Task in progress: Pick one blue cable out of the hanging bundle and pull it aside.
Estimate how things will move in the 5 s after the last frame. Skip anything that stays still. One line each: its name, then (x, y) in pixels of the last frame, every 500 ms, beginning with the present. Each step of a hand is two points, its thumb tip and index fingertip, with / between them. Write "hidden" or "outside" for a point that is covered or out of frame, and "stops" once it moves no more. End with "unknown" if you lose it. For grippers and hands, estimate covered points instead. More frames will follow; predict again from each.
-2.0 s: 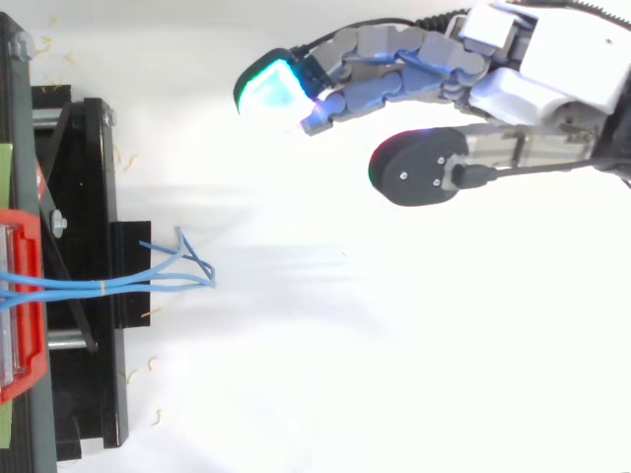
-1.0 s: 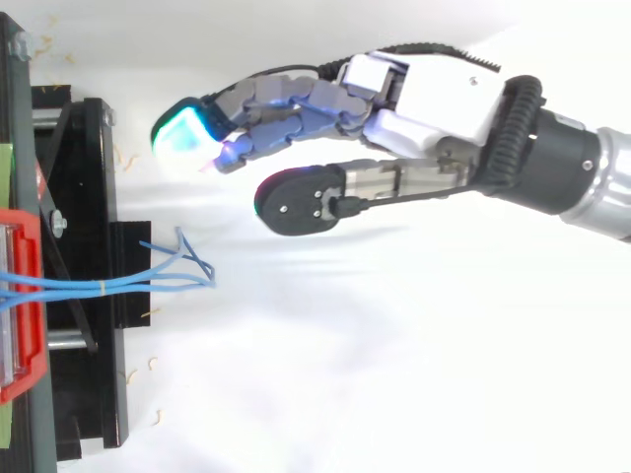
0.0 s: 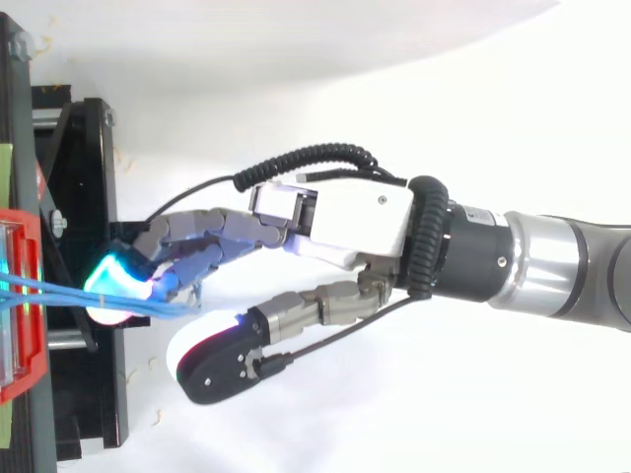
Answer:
blue cable with yellow band: (116, 302) (116, 311) (116, 315) (120, 318) (122, 310) (124, 301) (126, 291) (128, 274) (133, 259) (140, 252) (140, 241)
long plain blue cable: (116, 304) (115, 315) (114, 320) (118, 322) (119, 316) (121, 307) (122, 299) (125, 284) (127, 273) (128, 270) (128, 262)
short plain blue cable: (112, 303) (112, 313) (112, 318) (116, 320) (118, 313) (120, 305) (122, 296) (125, 281) (128, 268) (134, 261) (134, 252)
robot hand with glowing fingertips: (175, 375)/(101, 316) (167, 392)/(106, 338) (142, 401)/(97, 354) (126, 397)/(88, 362) (121, 384)/(94, 359) (119, 368)/(103, 353) (117, 352)/(113, 347) (103, 327)/(112, 331) (94, 314)/(110, 320) (99, 322)/(108, 318) (87, 292)/(114, 304)

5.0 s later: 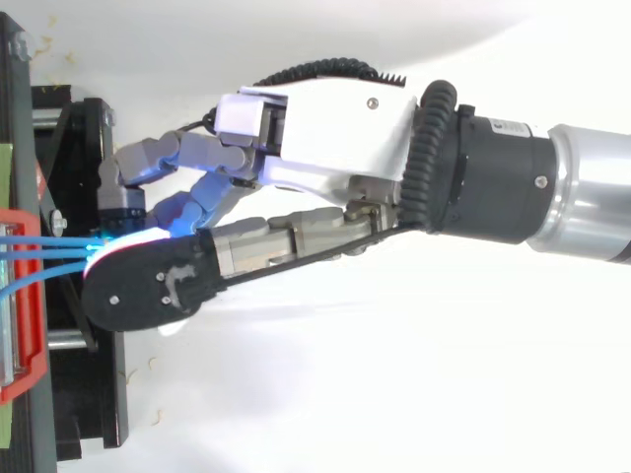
blue cable with yellow band: (140, 241) (140, 230) (143, 210) (148, 204) (159, 193) (154, 173) (154, 168) (154, 164) (155, 157) (156, 149) (153, 143)
long plain blue cable: (128, 262) (128, 249) (116, 242) (115, 242) (123, 226) (113, 215) (122, 211) (118, 224) (112, 261) (119, 294) (141, 280)
short plain blue cable: (134, 252) (134, 237) (137, 222) (142, 215) (149, 203) (146, 184) (148, 178) (149, 176) (156, 173) (163, 169) (156, 164)
robot hand with glowing fingertips: (87, 292)/(114, 304) (100, 305)/(111, 297) (91, 260)/(120, 271) (99, 273)/(123, 271) (142, 317)/(125, 265) (104, 253)/(123, 243) (130, 287)/(128, 243) (119, 266)/(129, 239) (135, 272)/(144, 241) (169, 297)/(164, 244) (153, 257)/(159, 234)

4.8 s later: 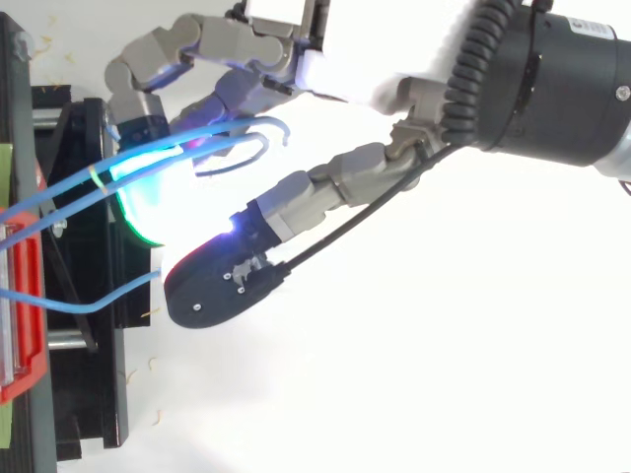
blue cable with yellow band: (154, 147) (151, 136) (148, 114) (148, 112) (150, 114) (149, 110) (146, 108) (141, 101) (136, 95) (134, 96) (137, 111)
long plain blue cable: (138, 280) (146, 281) (150, 281) (150, 276) (150, 273) (150, 273) (150, 273) (150, 272) (150, 271) (149, 261) (148, 237)
short plain blue cable: (160, 166) (151, 162) (146, 144) (146, 142) (148, 147) (147, 147) (147, 149) (150, 152) (152, 156) (149, 175) (136, 217)
robot hand with glowing fingertips: (169, 293)/(163, 239) (128, 203)/(154, 225) (113, 168)/(148, 201) (118, 152)/(155, 192) (121, 148)/(158, 189) (118, 149)/(153, 182) (116, 143)/(152, 176) (125, 157)/(152, 169) (134, 171)/(152, 161) (144, 177)/(158, 158) (153, 171)/(174, 162)

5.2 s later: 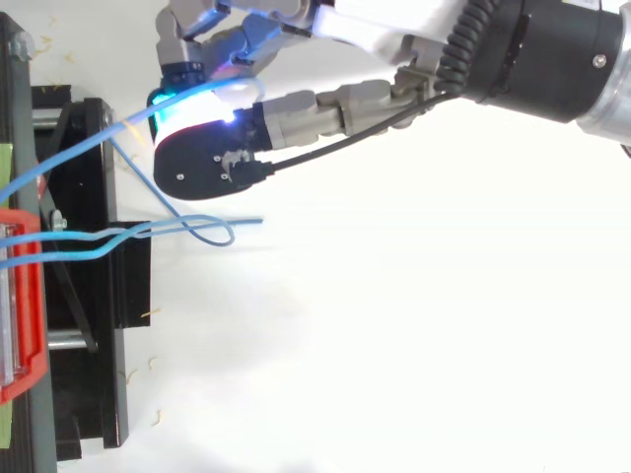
blue cable with yellow band: (138, 116) (136, 113) (134, 108) (132, 103) (129, 103) (127, 116) (125, 120) (121, 102) (113, 74) (121, 79) (149, 109)
long plain blue cable: (148, 227) (148, 241) stops
robot hand with glowing fingertips: (157, 169)/(180, 164) (163, 173)/(182, 161) (145, 139)/(176, 158) (122, 97)/(168, 156) (115, 99)/(163, 151) (113, 113)/(156, 146) (112, 121)/(152, 139) (115, 116)/(154, 123) (123, 113)/(158, 96) (115, 68)/(168, 89) (160, 94)/(202, 107)

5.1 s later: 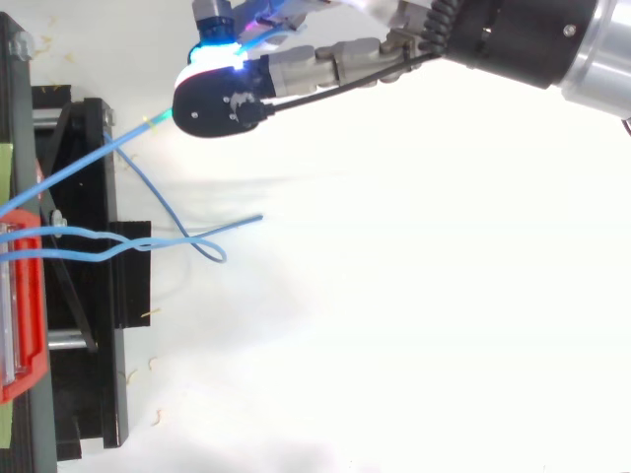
blue cable with yellow band: (158, 118) (154, 114) (151, 125) (179, 129) (175, 159) (161, 166) (159, 161) (161, 160) (155, 173) (153, 178) (153, 178)
robot hand with glowing fingertips: (175, 108)/(212, 114) (170, 99)/(207, 96) (157, 97)/(197, 93) (202, 126)/(242, 119) (190, 144)/(233, 140) (170, 143)/(211, 140) (171, 148)/(210, 142) (184, 159)/(220, 153) (175, 164)/(204, 158) (173, 166)/(198, 160) (174, 166)/(199, 161)

